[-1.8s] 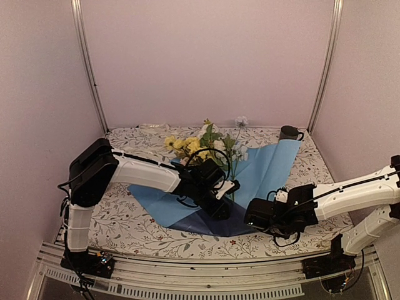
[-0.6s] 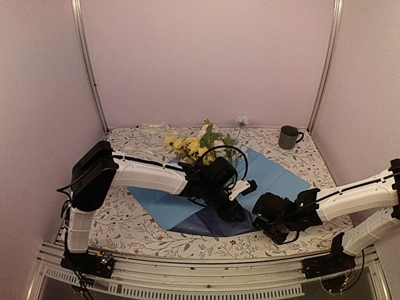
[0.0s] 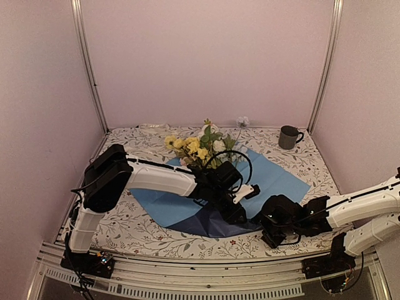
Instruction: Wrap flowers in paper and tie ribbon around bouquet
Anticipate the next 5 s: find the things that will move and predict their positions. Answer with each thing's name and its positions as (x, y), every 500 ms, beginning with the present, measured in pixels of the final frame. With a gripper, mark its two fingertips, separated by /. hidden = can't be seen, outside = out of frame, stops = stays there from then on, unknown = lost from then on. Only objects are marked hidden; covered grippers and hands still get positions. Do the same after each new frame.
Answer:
blue wrapping paper: (219, 190) (219, 190) (219, 190) (219, 190) (218, 189) (215, 187) (203, 183) stops
robot's left gripper: (241, 215)/(245, 223) (240, 216)/(245, 223) (231, 197)/(239, 209) (198, 211)/(207, 220) (214, 215)/(214, 215) (216, 210)/(216, 210) (215, 209)/(215, 209) (212, 207)/(212, 207) (192, 189)/(200, 191) (178, 176)/(187, 175) (192, 195)/(200, 192)
robot's right gripper: (250, 221)/(262, 238) (257, 233)/(258, 234) (261, 233)/(261, 233) (262, 233)/(262, 233) (261, 226)/(261, 227) (259, 223)/(259, 223) (239, 218)/(239, 218) (221, 226)/(221, 226) (219, 230)/(219, 230) stops

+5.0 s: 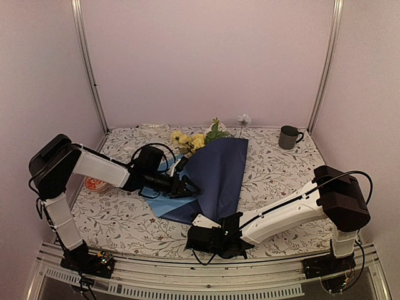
blue wrapping paper: (201, 184) (201, 184) (201, 185) (200, 186) (200, 186) (200, 186) (200, 187) (203, 190) (206, 194) stops
bunch of yellow and white flowers: (213, 157) (213, 157) (213, 157) (213, 157) (213, 157) (213, 158) (212, 159) (215, 162) (217, 165) stops
robot's left gripper: (192, 195)/(200, 192) (209, 192)/(210, 191) (203, 188)/(203, 188) (198, 197)/(198, 197) (197, 198)/(197, 198) (196, 198)/(196, 198) (199, 203)/(199, 203) (212, 201)/(212, 201) (211, 202)/(211, 202) (206, 202)/(206, 202) (203, 201)/(204, 201)
robot's right gripper: (219, 230)/(219, 229) (219, 230)/(219, 229) (214, 234)/(222, 222) (202, 244)/(220, 218) (225, 215)/(243, 217) (221, 220)/(229, 224) (228, 226)/(229, 226) (243, 238)/(247, 239) (246, 235)/(252, 236) (218, 227)/(220, 226) (209, 238)/(210, 238)

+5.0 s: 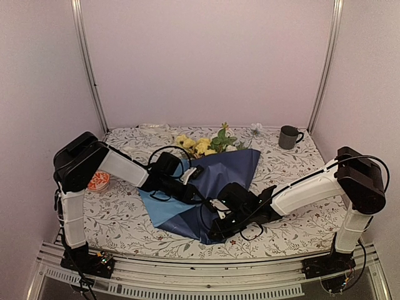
blue wrapping paper: (205, 194) (205, 193) (205, 194) (205, 194) (205, 193) (205, 193) (205, 192) (205, 192) (205, 192) (206, 191) (215, 187)
robot's left gripper: (202, 200)/(204, 201) (195, 182)/(198, 186) (201, 232)/(201, 234) (205, 236)/(206, 238) (208, 234)/(208, 236) (207, 234)/(208, 235) (192, 214)/(196, 217) (138, 195)/(152, 191) (145, 201)/(155, 195) (159, 198)/(162, 197) (192, 173)/(192, 173)
robot's right gripper: (209, 238)/(210, 238) (208, 238)/(209, 238) (209, 238)/(210, 238) (209, 239)/(210, 239) (217, 237)/(218, 237) (214, 232)/(215, 232) (213, 230)/(213, 230) stops

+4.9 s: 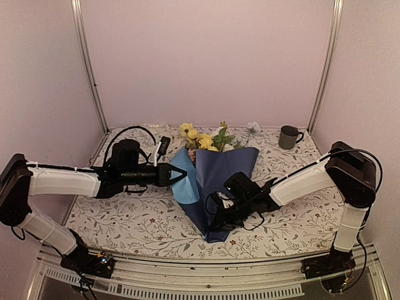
blue wrapping paper: (214, 187) (221, 186) (225, 187) (225, 188) (226, 189) (227, 189) (227, 188) (227, 189) (227, 189) stops
bunch of yellow and white flowers: (219, 161) (219, 162) (219, 163) (220, 163) (221, 163) (225, 163) stops
robot's left gripper: (186, 175)/(186, 175) (221, 178)/(221, 178) (222, 189)/(222, 189) (222, 194)/(222, 194) (226, 194)/(226, 194) (239, 191)/(239, 191) (238, 203)/(238, 203) (238, 202)/(238, 202) (238, 202)/(238, 202) (233, 195)/(240, 199) (228, 159)/(232, 166)
robot's right gripper: (211, 230)/(211, 230) (209, 231)/(210, 231) (215, 223)/(217, 223) (243, 202)/(253, 207) (241, 205)/(242, 205) (238, 202)/(238, 202) (242, 197)/(244, 199) (236, 193)/(247, 199) (231, 208)/(235, 210) (233, 209)/(234, 209) (236, 212)/(236, 212)

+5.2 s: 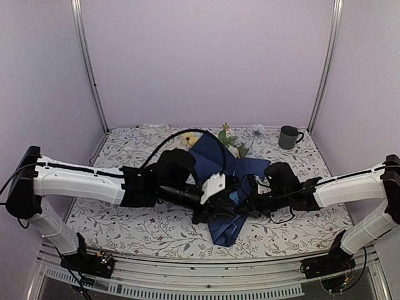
blue wrapping paper: (226, 185) (225, 186) (225, 186) (228, 189) (233, 194) (233, 194) (234, 194) (234, 194) (234, 194) (235, 191) (239, 193)
bunch of yellow and white flowers: (224, 165) (224, 165) (224, 165) (226, 167) (230, 169) (230, 169) (230, 169) (230, 169) (230, 169) (233, 168) (239, 169)
robot's left gripper: (234, 204)/(235, 215) (236, 213)/(240, 232) (219, 208)/(230, 228) (218, 219)/(227, 238) (225, 229)/(229, 250) (230, 217)/(233, 227) (236, 228)/(238, 238) stops
robot's right gripper: (235, 211)/(235, 211) (234, 210)/(234, 211) (234, 211)/(234, 211) (239, 213)/(240, 213) (247, 228)/(248, 228) (248, 229)/(248, 229) (250, 213)/(257, 218) (239, 154)/(257, 159) (212, 157)/(231, 152) (247, 152)/(247, 152) (260, 163)/(261, 163)

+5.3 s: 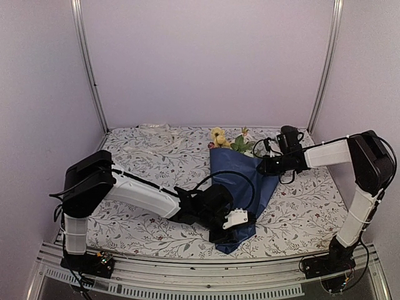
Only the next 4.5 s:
robot's left gripper: (236, 230)/(237, 242) (235, 232)/(235, 246) (236, 235)/(235, 248) (236, 234)/(235, 247) (236, 234)/(235, 247) (239, 202)/(239, 219) (200, 169)/(209, 177) (145, 152)/(157, 153) (125, 144)/(137, 142) (118, 148)/(128, 145)
robot's right gripper: (259, 168)/(259, 168) (256, 168)/(262, 169) (263, 161)/(281, 170) (256, 192)/(270, 204) (254, 197)/(256, 199) (251, 191)/(251, 191) stops

